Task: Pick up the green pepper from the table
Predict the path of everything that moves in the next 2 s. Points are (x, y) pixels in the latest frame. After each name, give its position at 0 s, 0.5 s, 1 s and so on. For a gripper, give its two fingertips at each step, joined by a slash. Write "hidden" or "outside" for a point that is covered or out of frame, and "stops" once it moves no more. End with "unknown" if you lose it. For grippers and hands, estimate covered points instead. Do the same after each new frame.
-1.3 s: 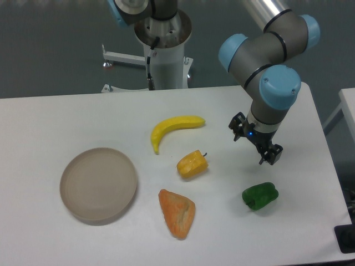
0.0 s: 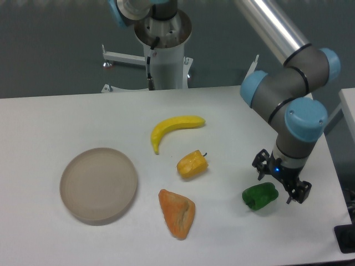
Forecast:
green pepper: (260, 196) (260, 196) (260, 196) (259, 195) (254, 179)
gripper: (289, 200)/(262, 178) (288, 204)/(263, 182) (280, 203)/(257, 181) (271, 206)/(249, 183) (258, 180)/(258, 179)

